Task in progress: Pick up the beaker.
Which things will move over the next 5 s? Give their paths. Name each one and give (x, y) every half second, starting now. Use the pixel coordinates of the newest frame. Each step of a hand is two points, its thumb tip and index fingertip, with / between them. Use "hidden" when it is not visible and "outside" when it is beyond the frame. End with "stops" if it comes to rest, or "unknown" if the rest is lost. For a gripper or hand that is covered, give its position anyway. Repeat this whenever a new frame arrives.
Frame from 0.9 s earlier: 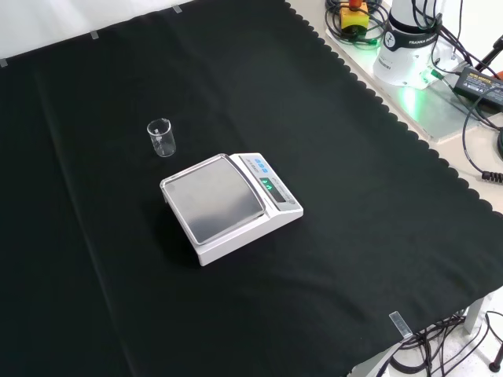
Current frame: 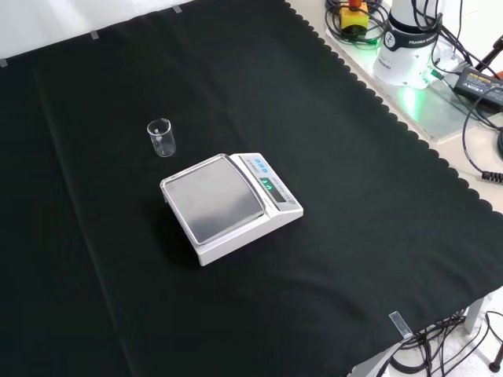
white robot hand: outside outside outside outside outside (184, 23)/(118, 13) (174, 51)/(108, 41) (172, 82)/(106, 70) (173, 104)/(108, 91) (172, 120)/(111, 108) (172, 131)/(115, 120)

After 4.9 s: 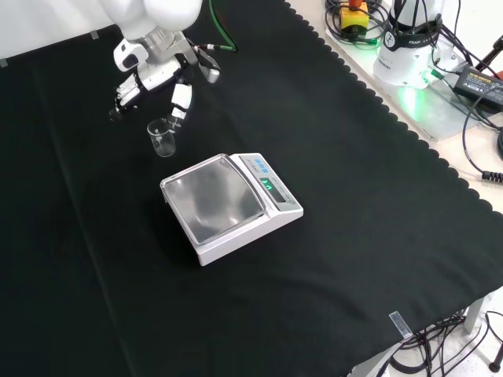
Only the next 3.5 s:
clear glass beaker: (162, 137) (162, 137) (162, 137) (163, 137) (164, 137) (165, 136) (162, 121) (165, 93)
white robot hand: (172, 130)/(113, 119) (173, 135)/(122, 125) (174, 139)/(131, 130) (174, 141)/(136, 132) (174, 143)/(141, 133) (174, 143)/(144, 133) (172, 127)/(141, 116) (178, 99)/(143, 88)

